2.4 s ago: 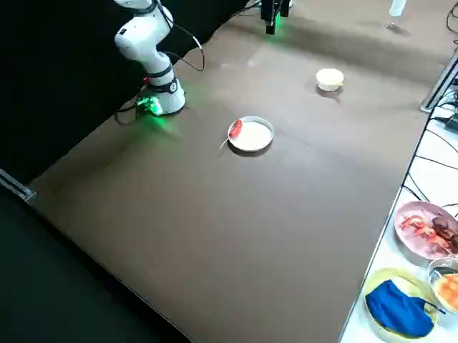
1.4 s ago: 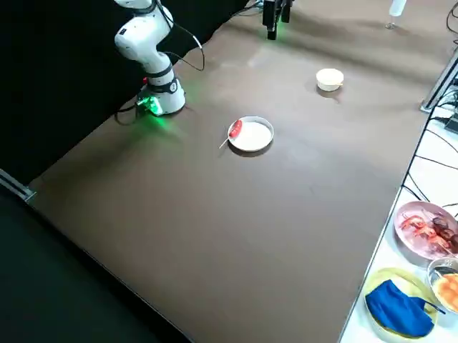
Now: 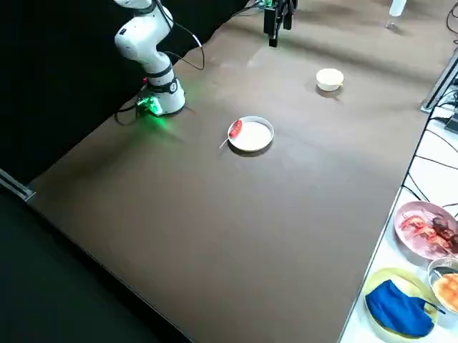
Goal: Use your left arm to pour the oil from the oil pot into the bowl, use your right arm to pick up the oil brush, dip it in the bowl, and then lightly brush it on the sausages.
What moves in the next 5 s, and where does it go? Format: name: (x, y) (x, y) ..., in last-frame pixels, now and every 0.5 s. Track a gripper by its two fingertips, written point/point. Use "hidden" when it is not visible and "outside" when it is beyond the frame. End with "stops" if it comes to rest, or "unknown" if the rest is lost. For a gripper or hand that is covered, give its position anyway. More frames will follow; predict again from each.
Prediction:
clear oil bottle with white top: (396, 11) (396, 11) (396, 11) (396, 11) (396, 11) (396, 11) (397, 11) (397, 12) (398, 15) (399, 18) (394, 26)
left gripper: (273, 46)/(287, 29) (274, 43)/(287, 26) (275, 40)/(288, 23) (276, 38)/(288, 21) (276, 38)/(288, 21) (276, 38)/(288, 21) (276, 38)/(288, 21) (276, 38)/(288, 21) (277, 38)/(289, 21) (277, 37)/(289, 21) (280, 35)/(291, 19)
right gripper: outside outside outside (389, 7)/(406, 10) (387, 9)/(406, 13) (387, 12)/(405, 15) (388, 14)/(405, 18) (388, 17)/(404, 21) (388, 21)/(403, 25) (387, 24)/(403, 28) (383, 33)/(398, 36)

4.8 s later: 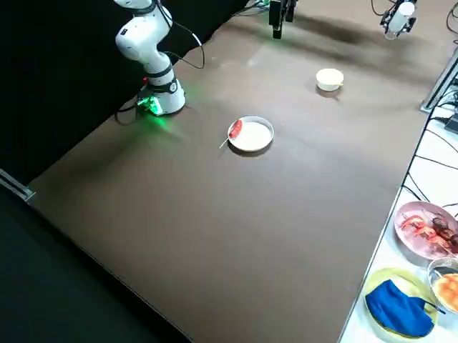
clear oil bottle with white top: (399, 20) (387, 36) (367, 49) (344, 61) (345, 59) (346, 56) (346, 54) hidden (395, 9) (392, 1) hidden
left gripper: (277, 37)/(289, 21) (286, 32)/(294, 15) (293, 40)/(301, 23) (300, 52)/(308, 36) (312, 55)/(319, 39) (324, 58)/(330, 43) (338, 64)/(342, 49) (353, 78)/(356, 63) (360, 86)/(362, 71) (351, 95)/(353, 81) (348, 94)/(350, 80)
right gripper: (387, 26)/(402, 31) (376, 42)/(391, 45) (357, 54)/(373, 56) (336, 63)/(351, 66) (337, 61)/(352, 64) (338, 58)/(353, 61) (344, 52)/(359, 55) (364, 36)/(379, 40) (386, 11)/(402, 15) outside outside

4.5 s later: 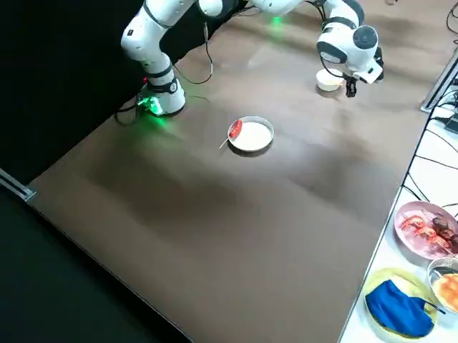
oil brush: (333, 83) (333, 83) (333, 83) (333, 83) (332, 84) (332, 82) (332, 80) (330, 78) (317, 78) (297, 90) (277, 102)
left gripper: (351, 96)/(353, 81) (348, 93)/(350, 80) (346, 92)/(348, 80) (344, 91)/(346, 82) (343, 89)/(344, 83) (342, 87)/(343, 82) (341, 84)/(342, 79) (340, 81)/(341, 77) (328, 78)/(328, 74) (308, 92)/(308, 88) (288, 105)/(288, 102)

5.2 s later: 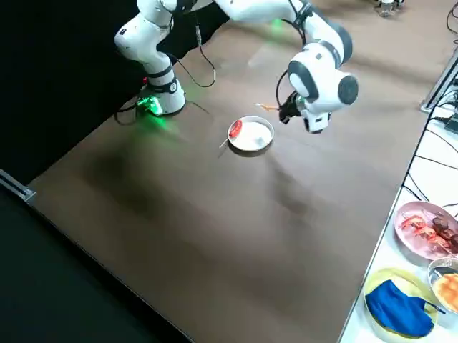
oil brush: (269, 107) (254, 120) (246, 129) (248, 137) (252, 137) (253, 130) (257, 120) (262, 111) hidden hidden hidden
left gripper: (280, 111)/(281, 107) (263, 127)/(264, 123) (255, 135)/(256, 131) (258, 140)/(258, 137) (262, 139)/(261, 135) (264, 130)/(263, 127) (269, 120)/(268, 117) (281, 107)/(280, 104) (302, 94)/(303, 91) (324, 81)/(325, 78) (330, 79)/(331, 76)

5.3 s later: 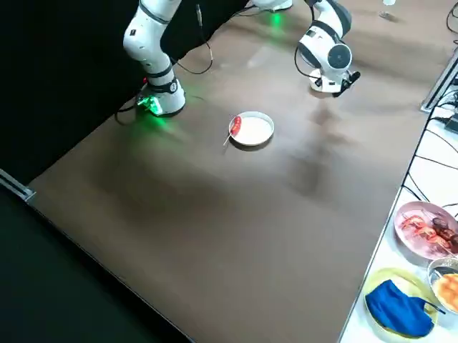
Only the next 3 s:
left gripper: (328, 81)/(330, 78) (329, 85)/(333, 77) (329, 87)/(335, 74) (325, 74)/(330, 60) (321, 61)/(326, 46) (311, 46)/(317, 30) (302, 36)/(308, 20)

